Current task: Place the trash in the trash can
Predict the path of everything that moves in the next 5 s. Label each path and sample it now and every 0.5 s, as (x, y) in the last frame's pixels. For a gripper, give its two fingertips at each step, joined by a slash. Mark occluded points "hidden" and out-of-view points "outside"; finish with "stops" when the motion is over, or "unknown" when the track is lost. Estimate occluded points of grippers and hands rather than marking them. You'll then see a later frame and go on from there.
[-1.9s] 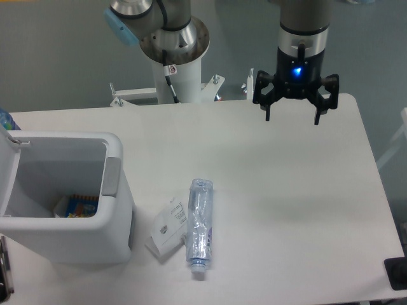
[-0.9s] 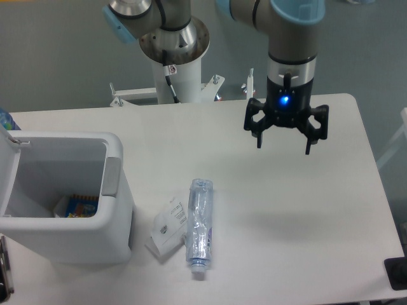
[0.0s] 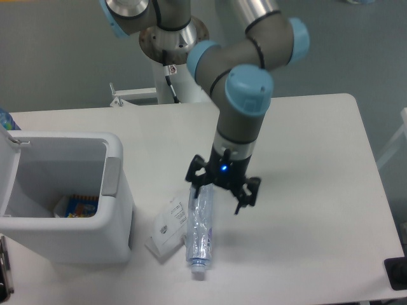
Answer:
white plastic wrapper: (167, 229) (167, 229) (167, 229) (167, 229) (167, 229) (165, 232) (163, 235) (162, 238) (160, 243) (157, 248) (158, 255)
gripper: (234, 211)/(197, 196) (205, 216)/(173, 198) (189, 211)/(165, 187) (176, 219)/(153, 194) (173, 222)/(150, 198) (175, 227)/(153, 205) (167, 221)/(163, 216) (165, 219)/(165, 219) (164, 219)/(164, 219) (165, 221)/(165, 221) (175, 229)/(175, 229)

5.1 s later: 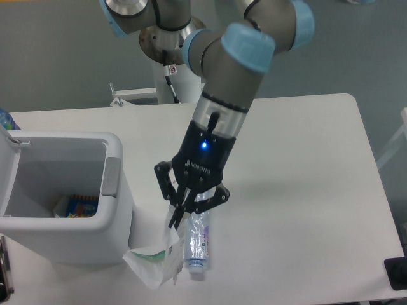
white plastic wrapper: (158, 257) (116, 217) (66, 193) (60, 190) (80, 199) stops
gripper: (175, 229)/(175, 229) (138, 187)/(138, 187) (78, 157)/(78, 157) (70, 166)/(44, 147) (103, 176)/(54, 147) (196, 214)/(143, 203) (242, 240)/(197, 237) (248, 249)/(209, 248) (227, 257)/(190, 254) (220, 256)/(184, 252) (215, 251)/(180, 246)

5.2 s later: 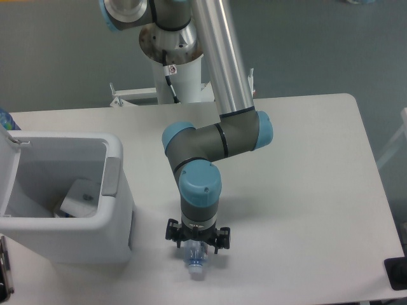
clear plastic bottle: (197, 226) (199, 226) (202, 227) (203, 227) (204, 226) (204, 224) (213, 229) (223, 234) (239, 234) (247, 227) (248, 217)
gripper: (215, 250)/(181, 245) (213, 250)/(186, 245) (212, 250)/(187, 245) (211, 250)/(188, 245) (210, 249)/(189, 245) (211, 249)/(189, 245) (215, 248)/(193, 244) (232, 258)/(207, 254) (251, 257)/(223, 254) (264, 245)/(234, 243) (269, 233)/(236, 233)

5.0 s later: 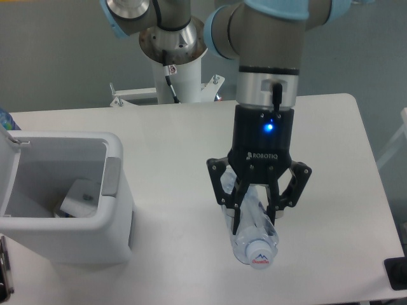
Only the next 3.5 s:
white plastic wrapper: (80, 199) (80, 199) (80, 199) (80, 199) (79, 203) (76, 206) stops
clear plastic bottle: (248, 217) (215, 207) (135, 200) (55, 194) (52, 194) (59, 201) (56, 206) (56, 206)
gripper: (269, 233)/(236, 233) (241, 226)/(207, 224) (156, 220)/(119, 213) (51, 217)/(16, 205) (46, 213)/outside (84, 214)/(18, 194) (202, 210)/(136, 205) (293, 190)/(232, 195)

